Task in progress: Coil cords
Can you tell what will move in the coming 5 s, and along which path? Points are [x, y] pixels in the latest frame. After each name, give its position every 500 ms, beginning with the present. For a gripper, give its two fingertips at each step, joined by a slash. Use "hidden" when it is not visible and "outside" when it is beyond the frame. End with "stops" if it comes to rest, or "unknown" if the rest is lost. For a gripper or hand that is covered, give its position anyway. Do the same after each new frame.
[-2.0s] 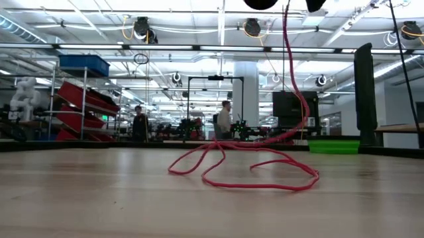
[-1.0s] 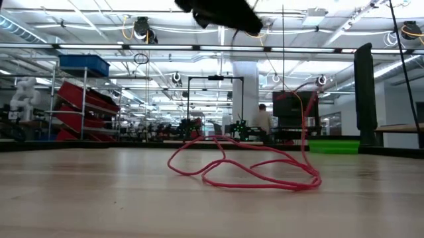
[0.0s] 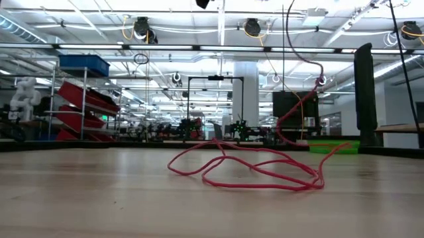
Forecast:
red cord: [272, 139] [278, 139] [277, 140] [276, 141] [276, 141] [276, 141] [276, 142] [274, 141] [263, 138] [256, 134] [257, 133]
robot's left gripper: outside outside outside [286, 14]/outside [288, 17]/outside [300, 21]/[310, 13] [297, 26]/[305, 20] [298, 27]/[298, 26] [258, 10]/[258, 10] outside outside
robot's right gripper: outside outside outside outside outside outside outside outside outside [294, 4]/[294, 4] [277, 11]/[277, 11]

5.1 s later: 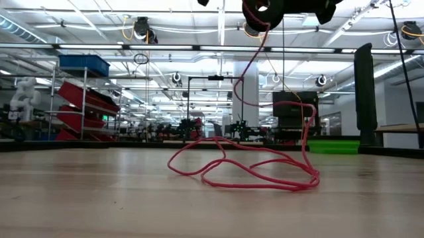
red cord: [257, 133] [277, 136] [286, 143] [291, 148] [293, 147] stops
robot's left gripper: outside outside [321, 38]/[321, 38] [256, 118]/[257, 114] [245, 75]/[244, 66] [197, 19]/[194, 5] [219, 16]/[220, 8] [223, 34]/[225, 28] outside outside outside
robot's right gripper: [276, 12]/[276, 12] [275, 11]/[275, 11] [274, 9]/[274, 10] outside outside outside outside outside outside outside [302, 3]/[302, 3]

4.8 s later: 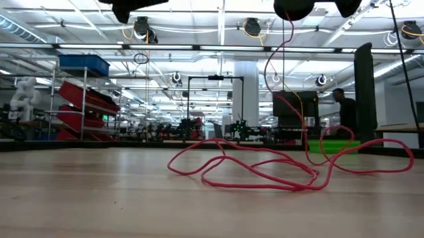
robot's left gripper: outside outside outside outside [254, 13]/outside [254, 20]/[264, 7] [261, 43]/[271, 33] [263, 40]/[273, 27] [270, 35]/[276, 14] [266, 40]/[275, 22] [266, 40]/[275, 22]
robot's right gripper: [307, 1]/[307, 1] outside outside outside outside stops

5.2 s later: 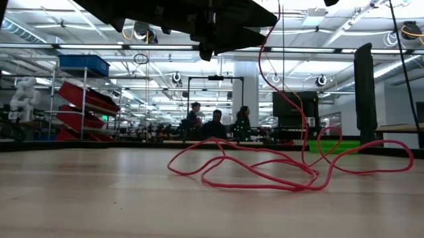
robot's left gripper: [266, 40]/[275, 22] [268, 36]/[276, 16] [270, 33]/[277, 11] [268, 38]/[276, 19] [268, 37]/[275, 21] [268, 36]/[275, 21] [270, 34]/[278, 19] [284, 46]/[294, 32] [288, 50]/[298, 37] [276, 48]/[285, 35] [274, 50]/[282, 38]

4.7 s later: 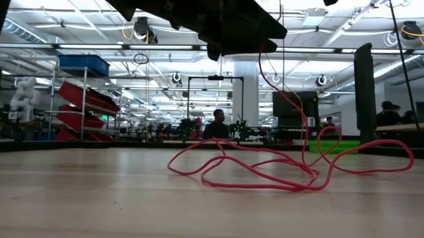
robot's left gripper: [276, 49]/[284, 36] [275, 49]/[283, 36] [276, 49]/[280, 41] [269, 40]/[271, 34] [266, 35]/[267, 28] [264, 38]/[268, 27] [267, 40]/[271, 29] [270, 39]/[274, 29] [273, 41]/[278, 30] [273, 39]/[276, 34] [259, 47]/[259, 47]

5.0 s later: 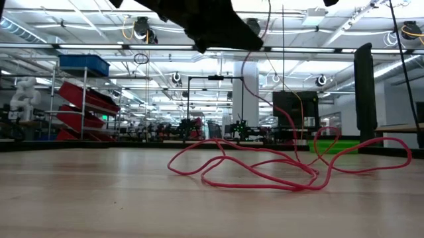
red cord: [290, 144] [276, 143] [265, 142] [261, 141] [267, 144] [267, 147] [263, 147] [256, 145] [246, 143] [244, 143] [260, 143]
robot's left gripper: [259, 47]/[259, 47] [229, 13]/[229, 13] outside outside outside outside [258, 49]/[258, 49] [221, 80]/[221, 80] [193, 76]/[193, 76] [195, 45]/[194, 35] outside

